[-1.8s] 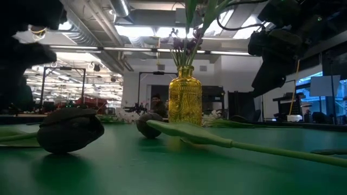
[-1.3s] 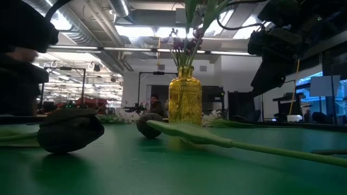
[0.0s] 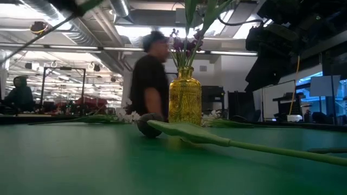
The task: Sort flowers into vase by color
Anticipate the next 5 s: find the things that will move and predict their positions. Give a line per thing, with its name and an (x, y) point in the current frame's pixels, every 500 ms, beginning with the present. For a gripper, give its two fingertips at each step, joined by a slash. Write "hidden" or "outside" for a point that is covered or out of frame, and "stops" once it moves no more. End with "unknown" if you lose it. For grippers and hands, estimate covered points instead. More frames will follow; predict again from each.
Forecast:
dark tulip with green stem: (62, 23) hidden hidden hidden hidden hidden (176, 24) (176, 41) (175, 44) (174, 48) (172, 53)
robot's left gripper: (83, 14)/(83, 14) outside outside (156, 1)/(156, 1) (161, 7)/(161, 6) (168, 5)/(168, 5) (177, 25)/(177, 25) (179, 37)/(179, 37) (179, 37)/(179, 36) (181, 39)/(184, 36) (172, 34)/(177, 30)
robot's right gripper: (245, 75)/(246, 86) (239, 79)/(242, 85) (238, 79)/(242, 85) (232, 74)/(237, 80) (228, 68)/(234, 75) (227, 68)/(233, 74) stops

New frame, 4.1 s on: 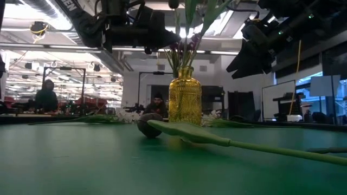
dark tulip with green stem: (175, 44) (173, 49) (172, 54) stops
robot's left gripper: (179, 38)/(180, 37) (181, 38)/(184, 35) (169, 31)/(174, 28) (141, 31)/(146, 30) (120, 32)/(119, 25) (106, 40)/(98, 30) (108, 40)/(102, 31) (112, 39)/(108, 31) (110, 44)/(106, 36) (109, 48)/(105, 41) (110, 48)/(106, 40)
robot's right gripper: (227, 66)/(232, 73) (227, 66)/(232, 73) (227, 66)/(232, 73) (240, 74)/(242, 84) (279, 64)/(274, 81) (282, 8)/(269, 39) (256, 45)/(249, 74) (218, 83)/(222, 98) outside/(332, 119) outside outside

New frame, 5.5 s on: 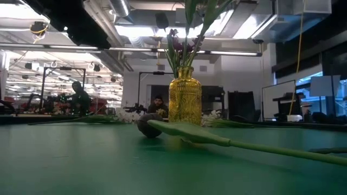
purple flower sprig: (329, 151) (327, 150) hidden hidden (304, 26) (266, 12) (224, 11) (212, 13) (209, 12) stops
robot's left gripper: (110, 47)/(107, 39) (111, 44)/(108, 35) (113, 42)/(109, 32) (117, 34)/(114, 24) (130, 2)/outside outside outside outside outside outside outside
robot's right gripper: outside outside outside (337, 29)/(337, 29) (279, 22)/(279, 22) outside outside outside outside outside outside

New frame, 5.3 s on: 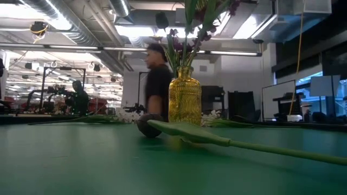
purple flower sprig: (209, 14) (202, 8) (198, 2) hidden (188, 3) (184, 2) (179, 2) hidden hidden hidden (209, 6)
robot's left gripper: outside outside outside outside outside outside outside outside outside (134, 16)/(136, 14) (122, 20)/(118, 8)

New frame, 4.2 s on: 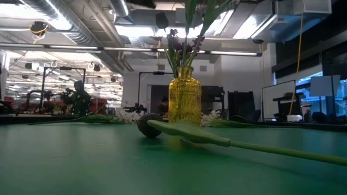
purple flower sprig: hidden hidden (207, 9) (197, 22) (192, 37) (191, 44) (193, 52) (194, 54) stops
robot's left gripper: (149, 4)/(154, 7) (128, 20)/(127, 14) (121, 18)/(115, 3) (120, 27)/(116, 12) (120, 27)/(116, 12) (120, 29)/(116, 14) (120, 31)/(115, 16) (115, 26)/(107, 7) (113, 26)/(105, 7) (114, 26)/(107, 7) (115, 35)/(110, 18)
robot's right gripper: outside outside outside (195, 15)/(195, 15) (186, 37)/(186, 38) (191, 41)/(192, 43) (216, 25)/(216, 31) (258, 19)/(253, 33) (292, 9)/(280, 27) (272, 42)/(257, 63) (226, 95)/(224, 102)

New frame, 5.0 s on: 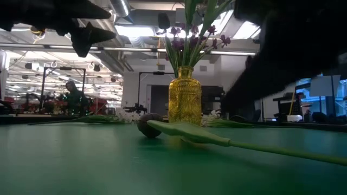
dark tulip with green stem: (214, 139) (214, 139) (214, 138) (213, 136) (218, 135) (230, 135) (236, 135) (223, 128) hidden hidden hidden
robot's left gripper: (115, 35)/(110, 18) (122, 46)/(119, 29) (124, 49)/(121, 34) (124, 50)/(122, 35) stops
robot's right gripper: (226, 95)/(224, 102) (213, 119)/(218, 126) (224, 152)/(229, 148) (241, 164)/(240, 160) (269, 162)/(269, 161) (334, 172)/(324, 170) outside/(338, 163) (316, 148)/(316, 148) (272, 22)/(272, 22) outside outside

